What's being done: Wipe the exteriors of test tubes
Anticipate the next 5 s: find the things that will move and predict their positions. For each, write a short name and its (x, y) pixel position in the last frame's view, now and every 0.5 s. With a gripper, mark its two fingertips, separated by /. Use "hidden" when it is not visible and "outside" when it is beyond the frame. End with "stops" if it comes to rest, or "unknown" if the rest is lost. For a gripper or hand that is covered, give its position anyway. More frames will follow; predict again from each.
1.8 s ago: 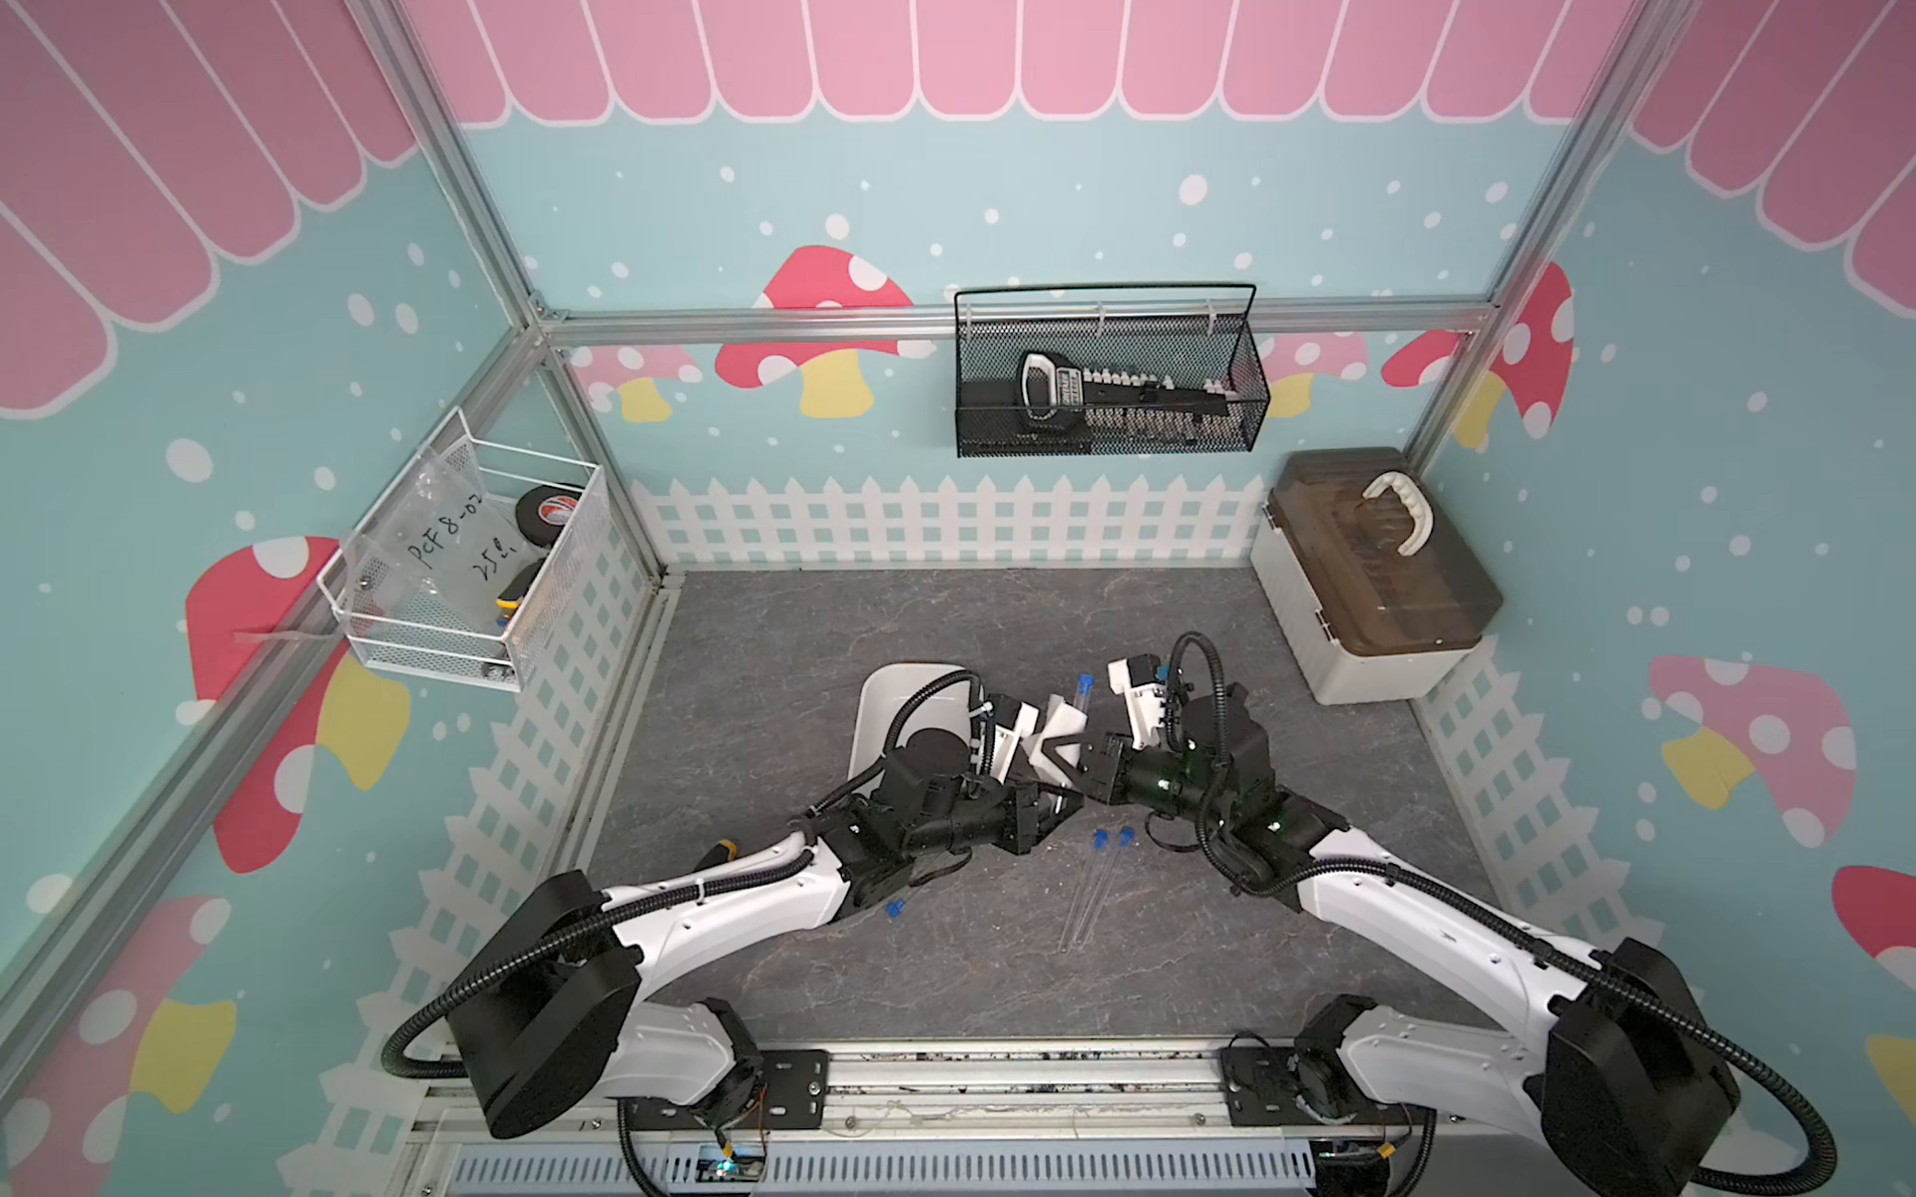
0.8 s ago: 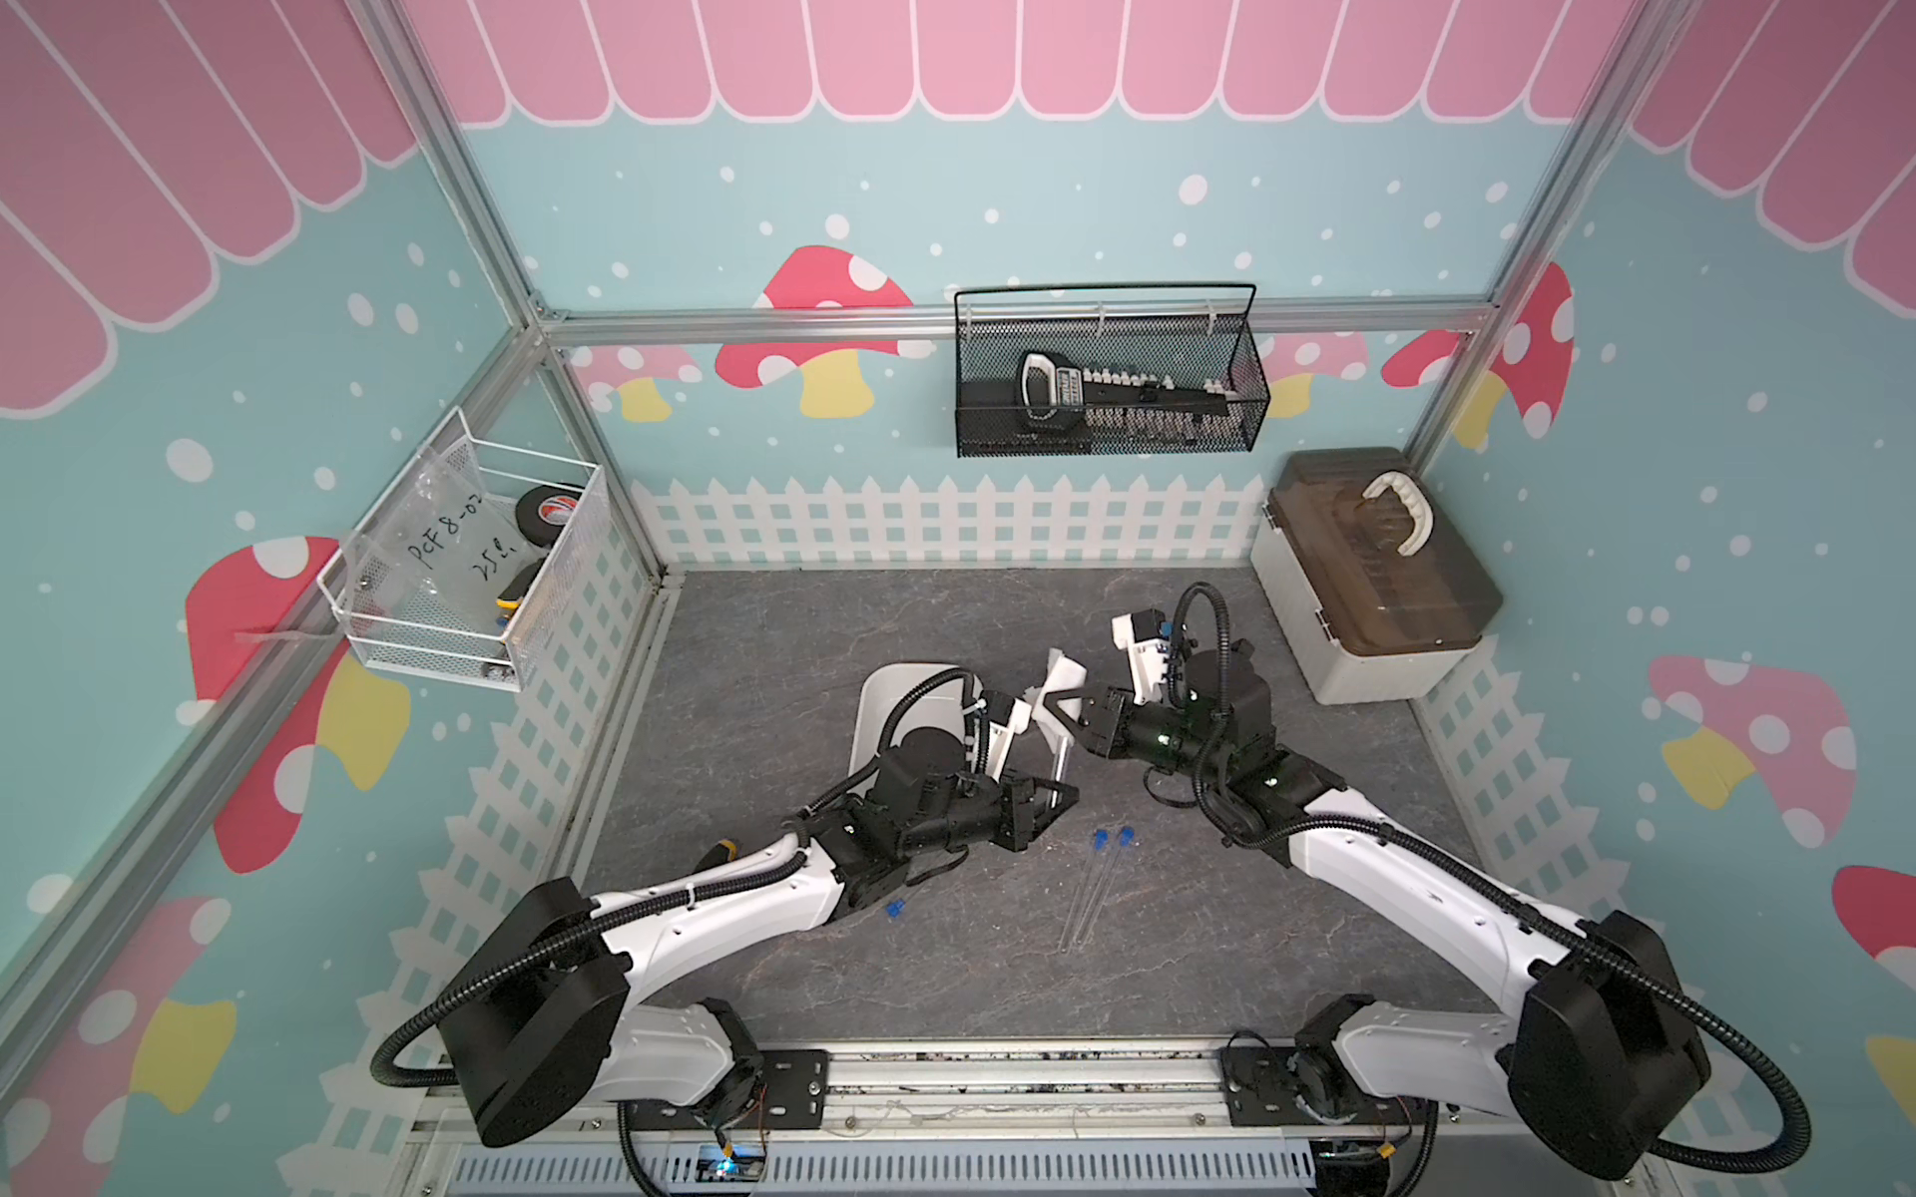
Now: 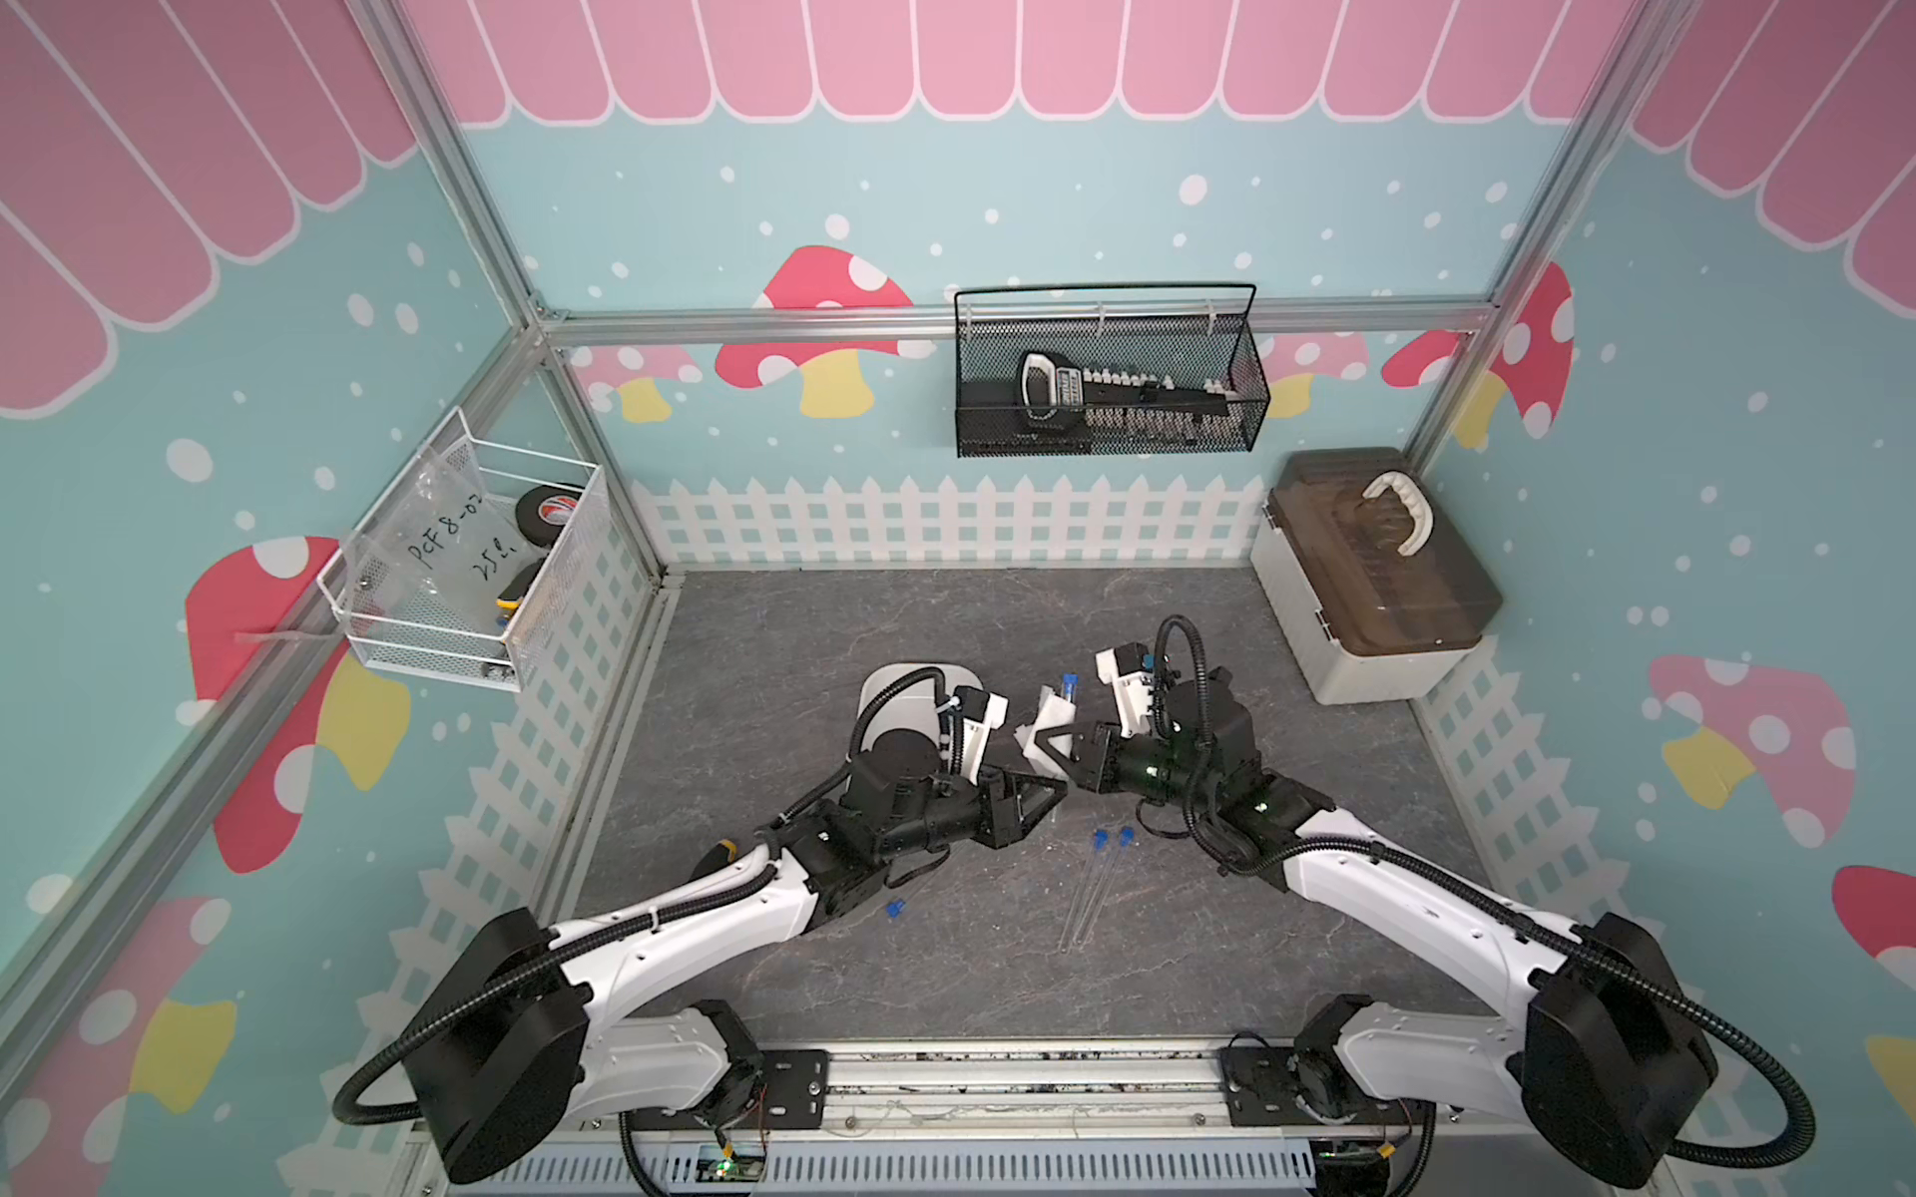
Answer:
white wiping cloth: (1045, 733) (1036, 748) (1018, 775) (1015, 783) (1016, 784) (1018, 793) (1008, 770) (1002, 772) (995, 793) (989, 759) (990, 753)
blue-capped clear test tube: (1063, 739) (1054, 757) (1039, 780) (1036, 787) (1032, 783) (1024, 772) (1014, 768) (1008, 765) stops
robot's left gripper: (1045, 784)/(1065, 789) (952, 715)/(980, 719) (1023, 724)/(1048, 730) (1035, 719)/(1050, 723) (1037, 714)/(1044, 716) (1027, 701)/(1033, 701) (1022, 701)/(1028, 701) (1016, 695)/(1022, 695) stops
robot's right gripper: (1038, 737)/(1044, 737) (1030, 751)/(1036, 750) (1013, 771)/(1019, 770) (1008, 778)/(1014, 777) (1007, 776)/(1015, 775) (1011, 793)/(1019, 791) (996, 764)/(1004, 762) (987, 775)/(995, 773) (980, 800)/(988, 799) (979, 746)/(986, 744) (968, 814)/(976, 811)

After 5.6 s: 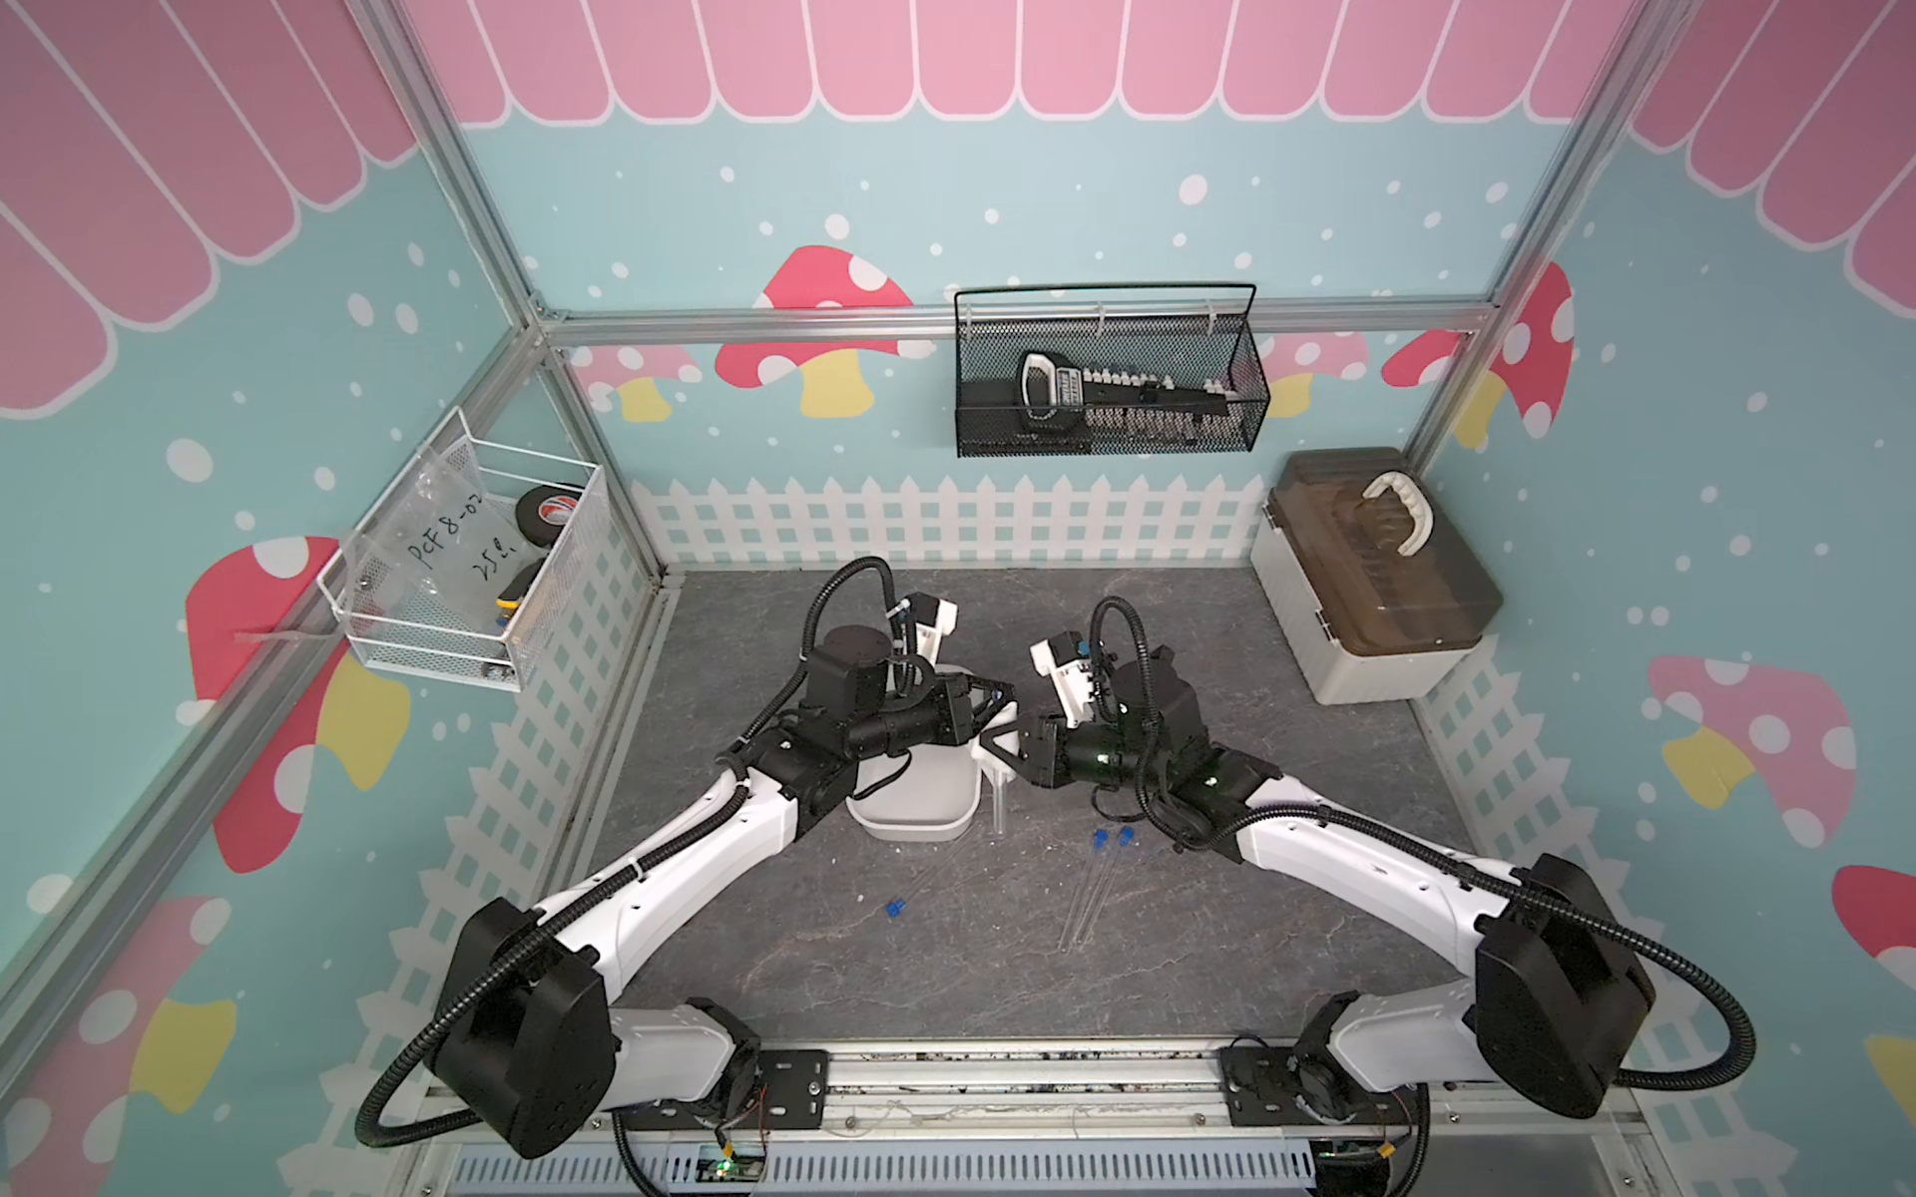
white wiping cloth: (994, 742) (993, 741) (992, 740) (998, 747) (1032, 777) (1041, 763) (1005, 726) (1029, 777) (1054, 829) (1060, 827) (1039, 765)
blue-capped clear test tube: (997, 763) (995, 763) (993, 763) (991, 763) (991, 763) (991, 763) (990, 763) (984, 760) (979, 757) (945, 736) (967, 747)
robot's left gripper: (1005, 691)/(1011, 691) (996, 686)/(1003, 686) (994, 692)/(1000, 692) (993, 694)/(999, 694) (991, 693)/(997, 693) (991, 694)/(997, 694) (991, 694)/(998, 694) (989, 695)/(995, 695) (973, 689)/(979, 688) (926, 660)/(933, 659) (971, 668)/(978, 668)
robot's right gripper: (981, 738)/(989, 737) (968, 824)/(976, 822) (966, 775)/(975, 774) (982, 730)/(990, 729) (1043, 786)/(1052, 785) (1038, 758)/(1047, 757) (984, 721)/(991, 720) (995, 780)/(1002, 778) (1046, 828)/(1053, 826) (1052, 827)/(1060, 826) (1035, 760)/(1042, 760)

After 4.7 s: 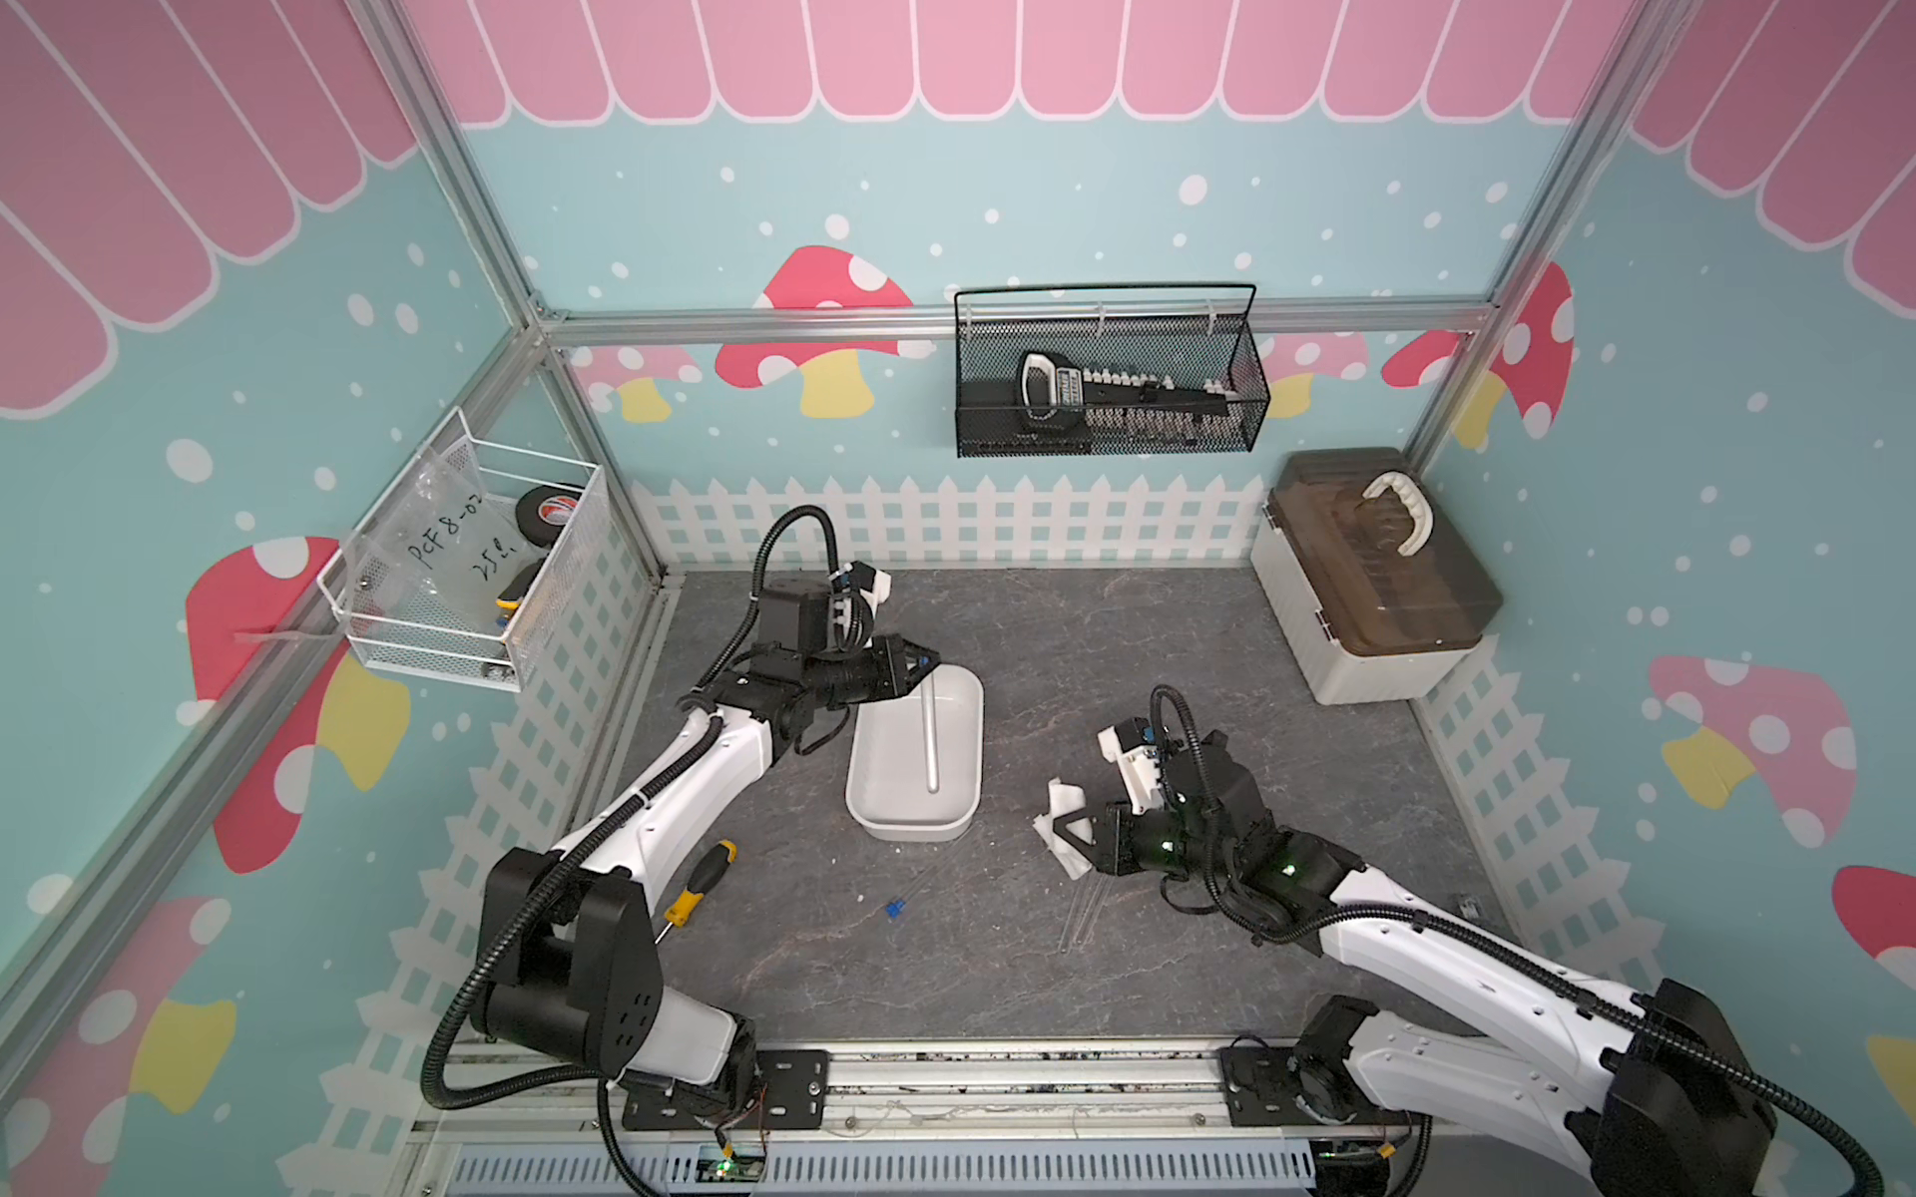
white wiping cloth: (1063, 826) (1024, 724) (1003, 736) (1009, 796) (1026, 797) (1032, 765) (1054, 771) (1088, 793) stops
blue-capped clear test tube: (931, 727) (991, 760) (991, 760) (993, 752) (994, 748) (987, 748) (965, 739) (942, 730) (937, 742) stops
robot's left gripper: (930, 660)/(937, 659) (994, 681)/(999, 683) (998, 679)/(1003, 680) (996, 671)/(1001, 671) (995, 672)/(1000, 672) (994, 674)/(1000, 674) (954, 659)/(961, 658) (944, 670)/(951, 668) (946, 685)/(955, 683) stops
robot's right gripper: (1054, 824)/(1062, 823) (1011, 724)/(1017, 722) (998, 735)/(1003, 733) (993, 795)/(997, 792) (1026, 832)/(1030, 830) (1007, 750)/(1012, 747) (1064, 779)/(1070, 777) (1082, 791)/(1087, 790) stops

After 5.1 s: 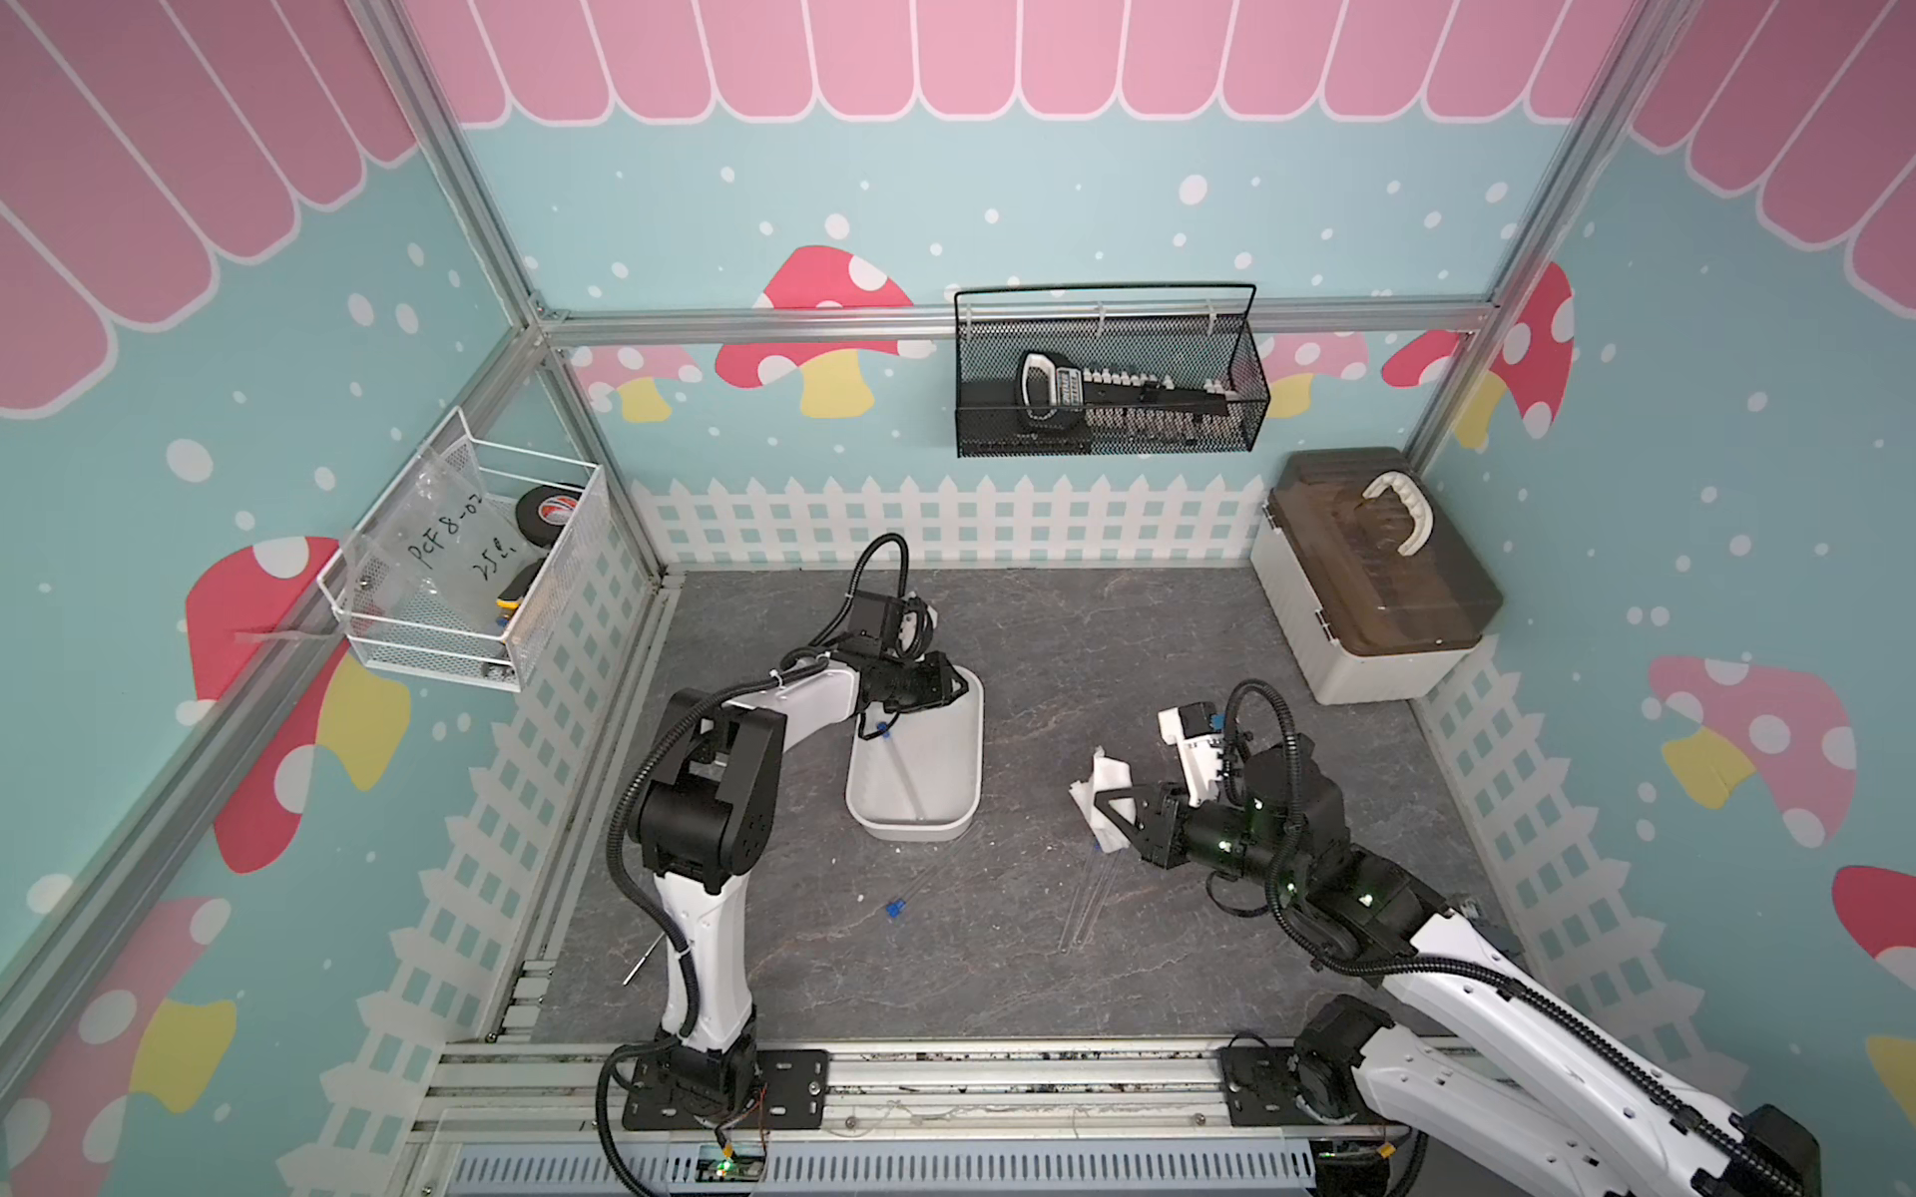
white wiping cloth: (1102, 799) (1108, 802) (1108, 804) (1108, 806) (1108, 808) (1108, 808) (1108, 808) (1109, 811) (1122, 815) (1158, 819) (1177, 829)
robot's left gripper: (954, 689)/(967, 686) (949, 678)/(964, 676) (907, 738)/(927, 739) (888, 763)/(907, 764) (897, 771)/(908, 771) (921, 754)/(929, 754) (914, 747)/(937, 744) (903, 723)/(928, 719) (933, 750)/(962, 752) (1039, 867)/(1068, 877) (1069, 904)/(1088, 913)
robot's right gripper: (1096, 798)/(1102, 797) (1100, 799)/(1106, 799) (1097, 801)/(1103, 801) (1099, 805)/(1105, 804) (1101, 805)/(1106, 804) (1101, 806)/(1106, 805) (1102, 806)/(1107, 806) (1102, 808)/(1107, 807) (1110, 812)/(1117, 811) (1154, 815)/(1161, 816) (1166, 825)/(1174, 827)

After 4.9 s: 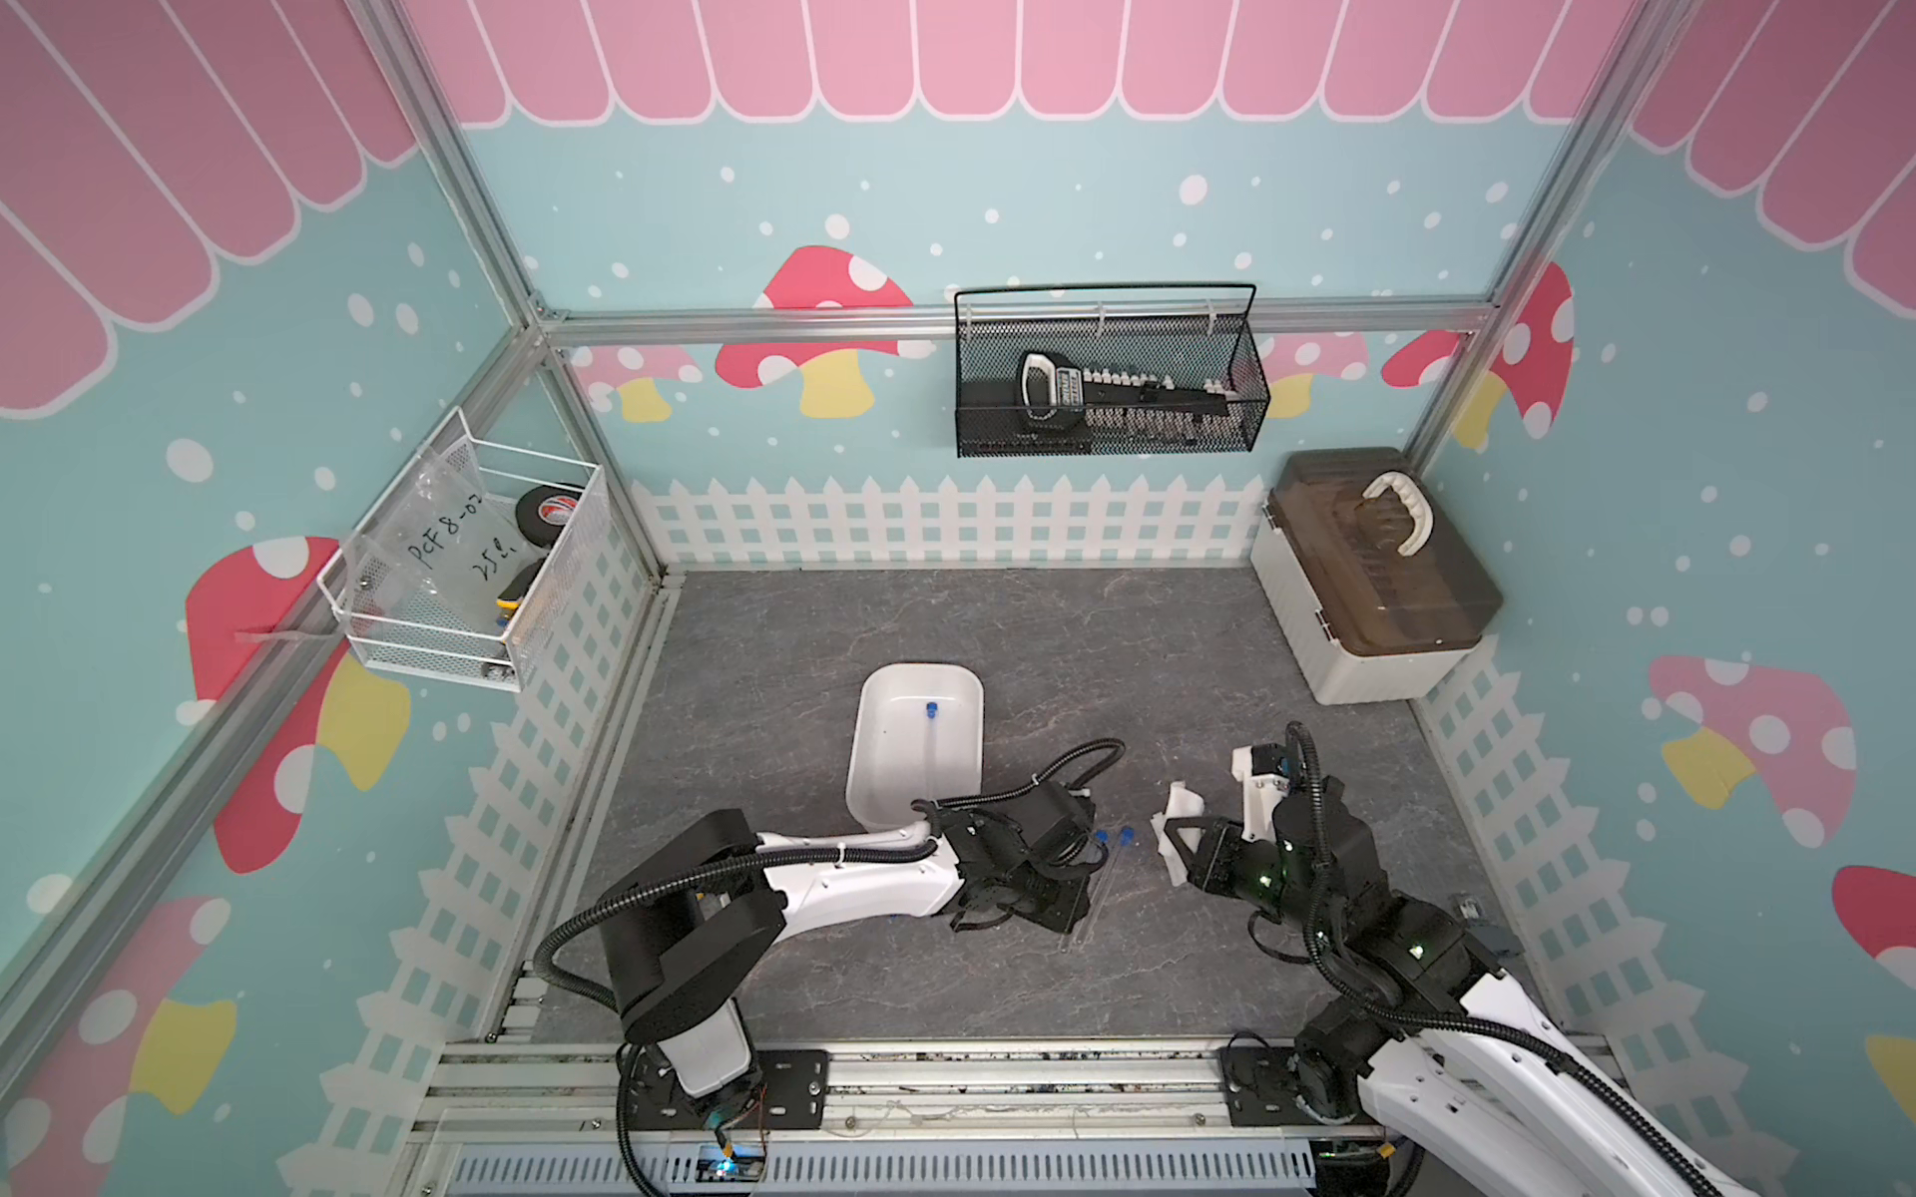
white wiping cloth: (1177, 829) (1177, 829) (1178, 830) (1179, 831) (1179, 832) (1179, 832) (1128, 803) (1104, 768) stops
blue-capped clear test tube: (1084, 889) (1084, 889) hidden hidden hidden hidden (1075, 805) (1075, 782) stops
robot's left gripper: (1067, 902)/(1087, 911) (1061, 916)/(1076, 923) (1062, 922)/(1075, 928) (1051, 916)/(1066, 925) (1051, 919)/(1062, 925) (1040, 912)/(1047, 915) (1054, 856)/(1063, 859) (1068, 833)/(1078, 834) (1060, 828)/(1070, 829) (1070, 825)/(1080, 826) (1076, 826)/(1086, 827)
robot's right gripper: (1167, 824)/(1174, 826) (1166, 825)/(1173, 827) (1166, 825)/(1173, 827) (1167, 826)/(1175, 828) (1171, 825)/(1178, 827) (1171, 826)/(1178, 828) (1124, 803)/(1131, 804) (1092, 757)/(1098, 758) (1104, 761)/(1110, 763) (1083, 760)/(1091, 762) (1078, 753)/(1088, 756)

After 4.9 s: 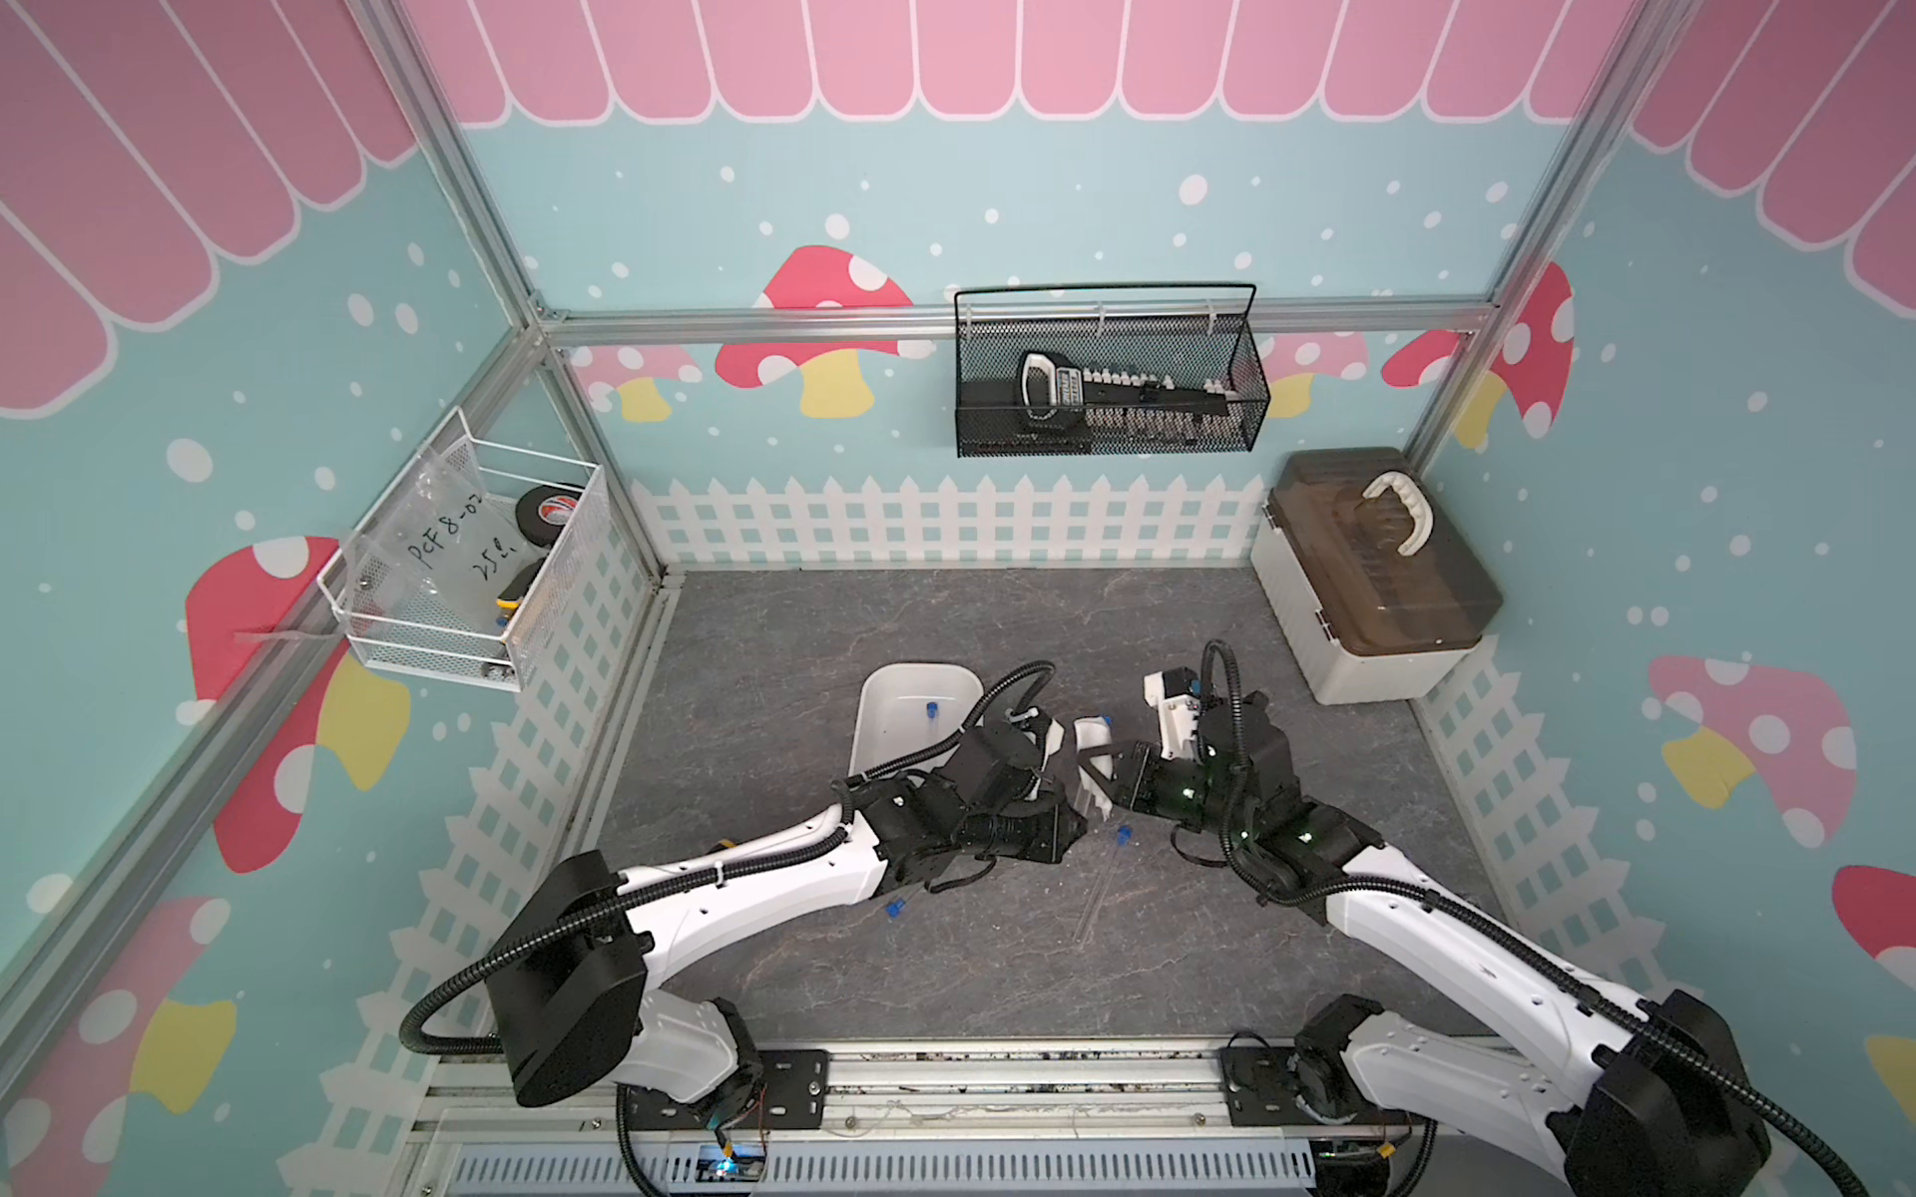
white wiping cloth: (1093, 763) (1093, 766) (1097, 768) (1099, 774) (1094, 792) (1090, 803) (1082, 809) (1073, 813) (1065, 817) (1064, 817) hidden
blue-capped clear test tube: (1084, 775) (1089, 775) (1095, 777) (1101, 778) (1099, 780) (1096, 786) (1067, 791) (1031, 795) (1004, 802) stops
robot's left gripper: (1075, 826)/(1085, 827) (1077, 825)/(1087, 827) (1081, 823)/(1090, 824) (1082, 821)/(1092, 822) (1080, 820)/(1090, 820) (1073, 812)/(1083, 813) (1046, 813)/(1056, 813) (979, 787)/(989, 786) (979, 795)/(989, 794) (980, 791)/(990, 790) (988, 759)/(996, 758)
robot's right gripper: (1079, 755)/(1088, 758) (1076, 751)/(1091, 755) (1079, 753)/(1098, 759) (1080, 757)/(1099, 764) (1088, 764)/(1106, 772) (1090, 771)/(1104, 777) (1101, 781)/(1115, 787) (1090, 813)/(1107, 820) (1075, 815)/(1091, 823) (1069, 795)/(1087, 809) (1017, 812)/(1030, 840)

